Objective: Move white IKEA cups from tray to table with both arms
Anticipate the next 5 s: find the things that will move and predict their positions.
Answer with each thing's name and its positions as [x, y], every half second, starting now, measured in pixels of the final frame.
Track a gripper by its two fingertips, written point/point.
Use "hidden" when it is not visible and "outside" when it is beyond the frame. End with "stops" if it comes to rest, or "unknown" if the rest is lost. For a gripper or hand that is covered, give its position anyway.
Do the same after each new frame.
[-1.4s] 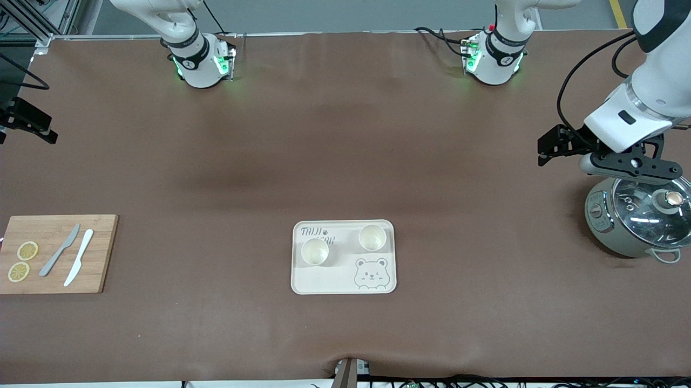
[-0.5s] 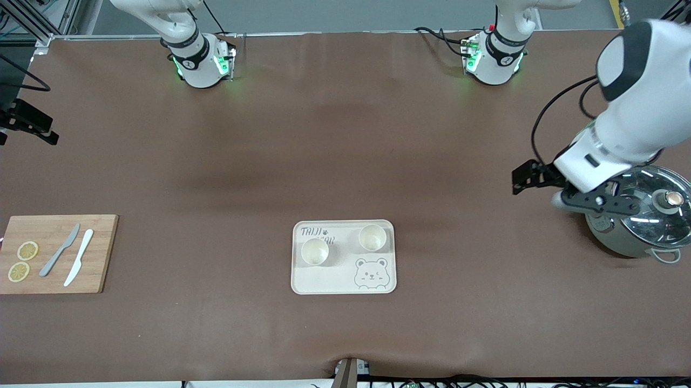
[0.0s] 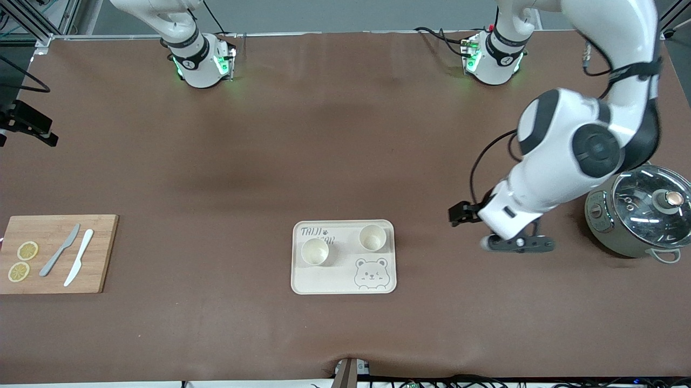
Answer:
white cup: [371, 237] [371, 237] [371, 237] [371, 237] [371, 237] [371, 237] [375, 241] [392, 239] [454, 220] [491, 202] [491, 194]
robot's left gripper: [456, 222]/[493, 224] [402, 235]/[435, 236] [381, 246]/[412, 247] [373, 245]/[403, 246] [374, 245]/[403, 246] [376, 246]/[401, 246] [384, 247]/[387, 247] [391, 247]/[392, 246] [465, 227]/[466, 227] [514, 205]/[516, 205] [499, 197]/[500, 197]
robot's right gripper: [7, 143]/[55, 143] [6, 143]/[54, 143] [6, 144]/[54, 144] [8, 145]/[56, 145] [9, 147]/[58, 146] [36, 167]/[83, 163] [110, 198]/[153, 195] [179, 232]/[217, 232] [215, 250]/[250, 249] [239, 254]/[273, 252] [259, 255]/[290, 255]

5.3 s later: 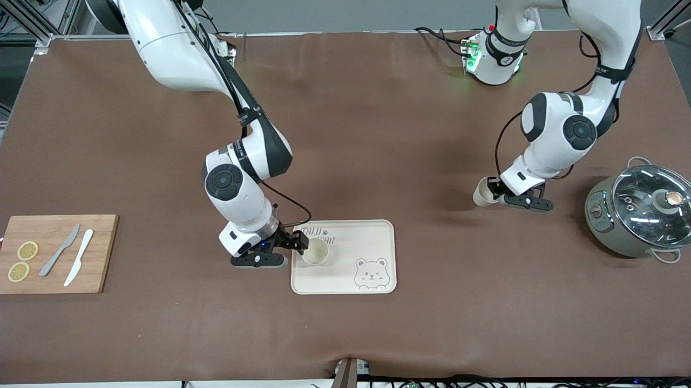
white cup: [487, 192] [479, 193] [471, 194] stops
white cup: [315, 251] [315, 251] [315, 251] [315, 251] [315, 251] [315, 251] [314, 251] [283, 242] [218, 223] [142, 220] [138, 235]
robot's left gripper: [495, 198]/[496, 198] [487, 198]/[488, 198] [477, 199]/[478, 199] [473, 201]/[474, 201] [467, 200]/[479, 202] [466, 188]/[493, 193] [503, 194]/[535, 199] [519, 231]/[556, 233] [546, 210]/[588, 213] [575, 162]/[622, 166] [571, 161]/[617, 165]
robot's right gripper: [270, 253]/[301, 252] [273, 255]/[303, 253] [284, 252]/[314, 249] [286, 254]/[316, 251] [290, 253]/[319, 249] [295, 254]/[314, 252] [303, 255]/[304, 255] [299, 248]/[300, 248] [232, 223]/[233, 223] [119, 224]/[120, 224] [124, 247]/[125, 247]

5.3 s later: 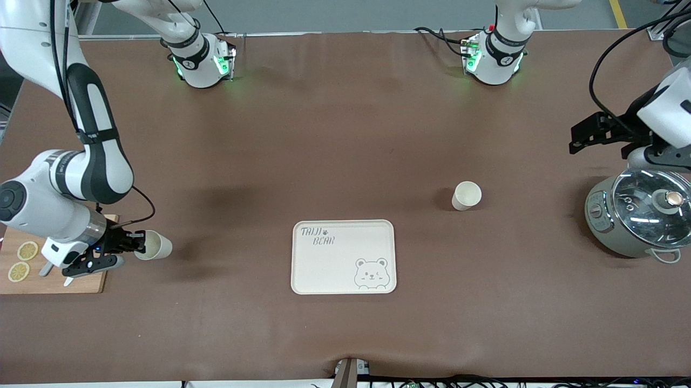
white cup: [153, 246] [162, 246] [169, 247] stops
robot's left gripper: [571, 151]/[619, 155] [589, 156]/[636, 163] [570, 160]/[614, 168] [564, 159]/[608, 167] [540, 154]/[584, 166] [547, 156]/[591, 167] stops
robot's right gripper: [141, 250]/[142, 250] [152, 249]/[153, 249] [159, 251]/[160, 251] [160, 253]/[162, 252] [141, 263]/[163, 258] [101, 256]/[133, 247] [40, 206]/[82, 199] [18, 187]/[65, 182] stops

